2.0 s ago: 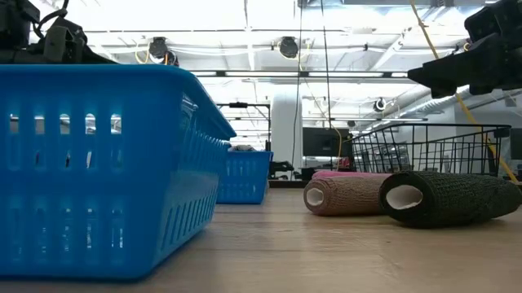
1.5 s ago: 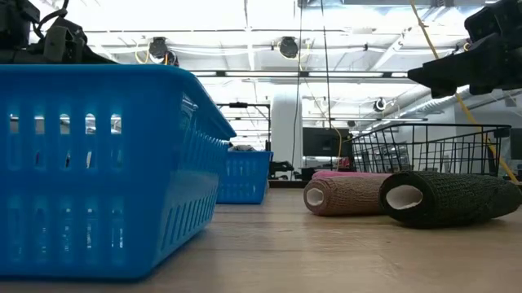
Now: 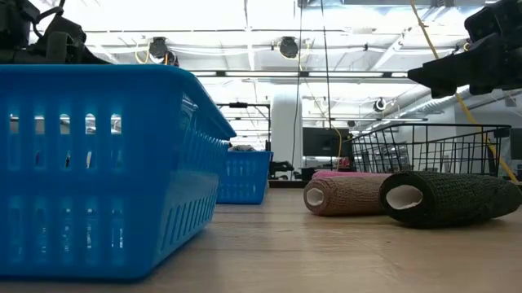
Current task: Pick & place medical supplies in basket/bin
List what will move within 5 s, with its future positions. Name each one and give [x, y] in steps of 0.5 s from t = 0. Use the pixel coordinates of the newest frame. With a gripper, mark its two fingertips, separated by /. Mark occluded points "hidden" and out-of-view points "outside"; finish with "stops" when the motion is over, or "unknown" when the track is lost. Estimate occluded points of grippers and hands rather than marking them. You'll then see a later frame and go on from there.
pink bandage roll: [353, 188] [353, 188] [353, 188] [347, 175] [340, 162] [330, 143] [309, 111] [302, 104] [285, 84] [273, 81] [270, 65]
left gripper: [119, 70]/[114, 68] [123, 70]/[118, 67] [126, 69]/[122, 67] [129, 65]/[126, 63] [132, 60]/[131, 59] [134, 57]/[136, 56] [136, 59]/[138, 59] [143, 56]/[145, 56] [176, 58]/[178, 59] [238, 24]/[240, 49] [251, 45]/[242, 66]
right gripper: [409, 74]/[407, 75] [417, 43]/[403, 60] [414, 51]/[387, 79] [392, 90]/[373, 107] [371, 129]/[360, 134] [347, 152]/[344, 149] [319, 121]/[323, 122] [312, 114]/[317, 116] [297, 92]/[304, 98] [285, 88]/[294, 94] [281, 72]/[291, 80]

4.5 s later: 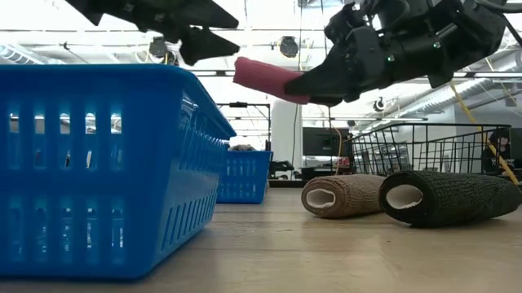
pink bandage roll: [273, 81] [270, 65] [270, 63] [269, 59] [265, 33] [275, 6] [282, 13] [287, 17] [286, 22] [281, 32] [281, 49]
left gripper: [238, 24]/[240, 49] [251, 45]/[242, 66] [266, 45]/[254, 66] [269, 46]/[252, 60] [264, 25]/[248, 36] [269, 0]/[254, 12] [279, 6]/[262, 20] [285, 10]/[266, 24] [284, 14]/[265, 26] [277, 23]/[258, 27] [282, 41]/[265, 43]
right gripper: [285, 88]/[294, 94] [281, 72]/[291, 80] [281, 68]/[291, 78] [279, 66]/[288, 76] [279, 52]/[277, 65] [299, 69]/[294, 80] [308, 24]/[304, 45] [311, 8]/[309, 33] [306, 20]/[309, 35] [299, 30]/[304, 43] [300, 46]/[304, 57]

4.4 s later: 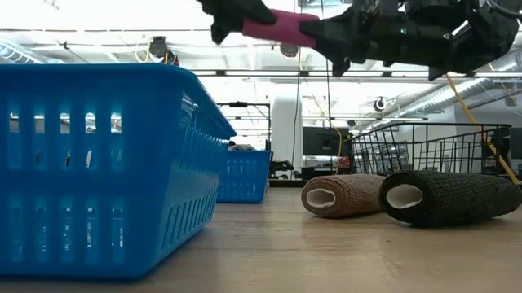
pink bandage roll: [281, 28] [281, 45] [281, 62] [281, 77] [246, 50] hidden hidden [69, 20] [76, 63] [67, 125] [86, 144]
left gripper: [277, 20]/[257, 24] [281, 38]/[264, 40] [286, 56]/[270, 55] [290, 72]/[276, 68] [253, 41]/[241, 41] outside outside outside [42, 59]/[86, 69] [64, 119]/[101, 118] [97, 134]/[122, 133]
right gripper: [299, 27]/[303, 40] [300, 43]/[304, 54] [301, 59]/[305, 69] [301, 73]/[306, 82] [318, 58]/[311, 71] [338, 41]/[327, 55] [340, 24]/[330, 35] [339, 6]/[330, 14] [338, 10]/[329, 20] stops

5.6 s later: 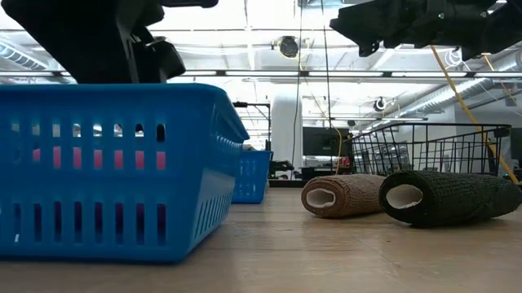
dark green bandage roll: [450, 199] [450, 199] [450, 199] [451, 197] [449, 186] [432, 167] [369, 63] [333, 83] [326, 78] stops
left gripper: [110, 142]/[160, 140] [159, 55]/[193, 66] outside [255, 12]/[257, 5] [266, 1]/[261, 2] [272, 4]/[268, 10] [276, 7]/[271, 12] [266, 18]/[260, 30] [314, 19]/[299, 49] [341, 51]/[307, 61] [338, 72]/[308, 70]
right gripper: [338, 12]/[329, 24] [338, 12]/[329, 24] [376, 7]/[348, 27] [471, 126]/[404, 108] [497, 202]/[431, 179] [473, 175]/[424, 159] [410, 75]/[390, 72] [369, 92]/[359, 85] [360, 90]/[352, 81] stops

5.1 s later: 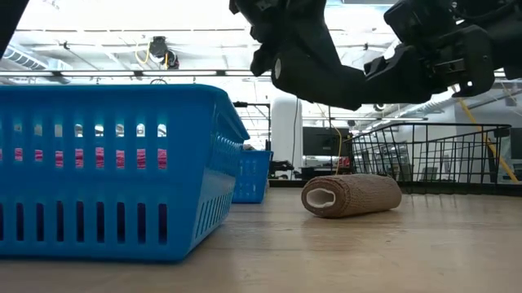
dark green bandage roll: [325, 81] [323, 77] [285, 28] [217, 65] [150, 101] [98, 129] [105, 125] [108, 127] [98, 148] stops
blue plastic basket: [119, 172] [119, 172] [119, 172] [119, 170] [120, 168] [120, 164] [121, 152] [121, 146] [116, 162] stops
left gripper: [336, 76]/[308, 72] [329, 71]/[306, 68] [292, 22]/[277, 20] [220, 61]/[225, 58] [148, 99]/[172, 97] [91, 129]/[131, 127] [95, 120]/[136, 120] [106, 113]/[151, 113] [139, 102]/[192, 102] [137, 74]/[171, 76] [111, 97]/[147, 97]
right gripper: [360, 91]/[352, 82] [359, 91]/[351, 83] [380, 33]/[358, 54] [390, 37]/[369, 57] [400, 40]/[379, 60] [409, 43]/[387, 62] stops

